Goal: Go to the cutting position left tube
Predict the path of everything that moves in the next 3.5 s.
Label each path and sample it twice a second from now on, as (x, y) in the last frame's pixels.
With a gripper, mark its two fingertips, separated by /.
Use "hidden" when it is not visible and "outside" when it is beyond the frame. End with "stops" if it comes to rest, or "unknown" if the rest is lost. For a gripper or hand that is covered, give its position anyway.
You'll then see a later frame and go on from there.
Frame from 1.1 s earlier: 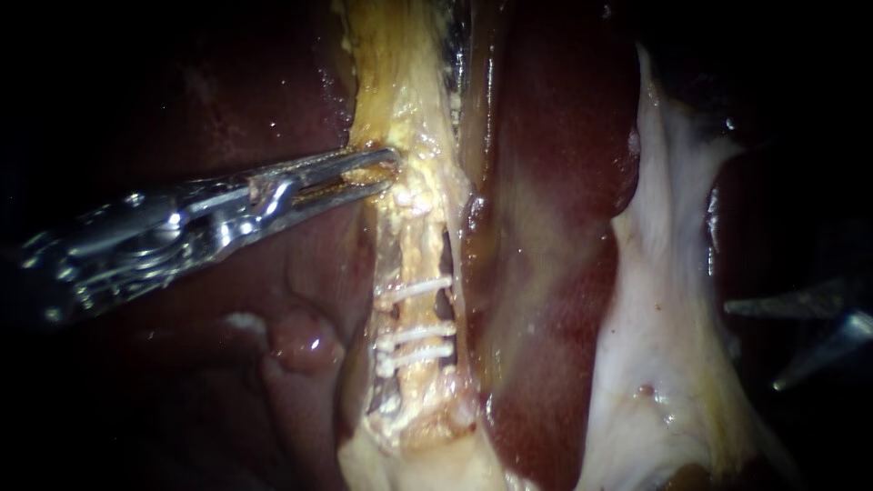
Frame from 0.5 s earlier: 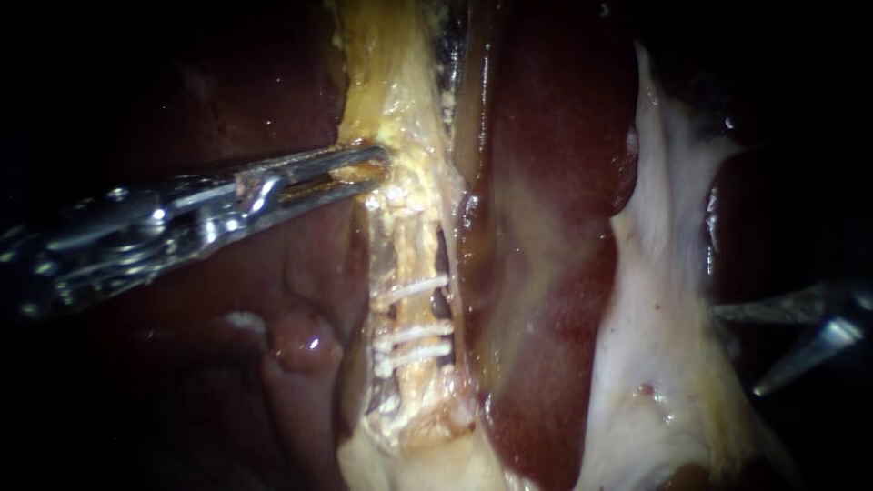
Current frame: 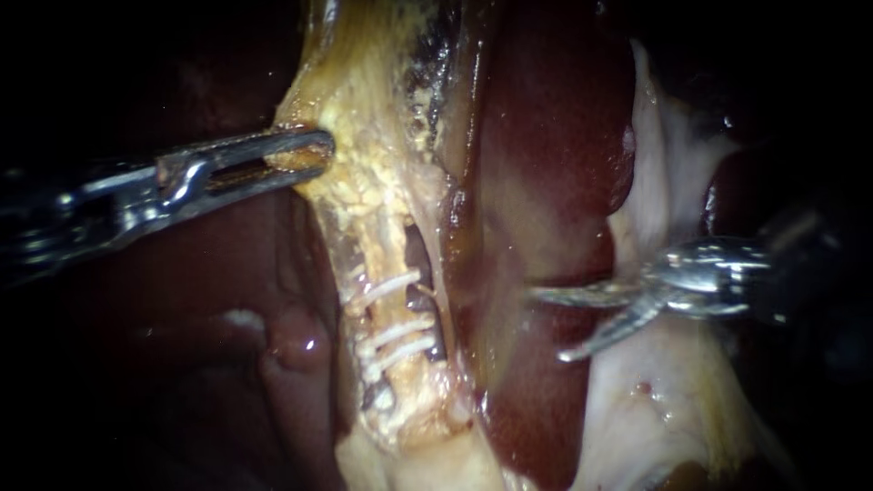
right gripper: (529, 292)/(559, 357) (460, 290)/(480, 351) (403, 290)/(413, 345) (400, 293)/(394, 345) (394, 302)/(385, 355) (363, 313)/(358, 364) (310, 326)/(338, 378) (302, 318)/(322, 363)

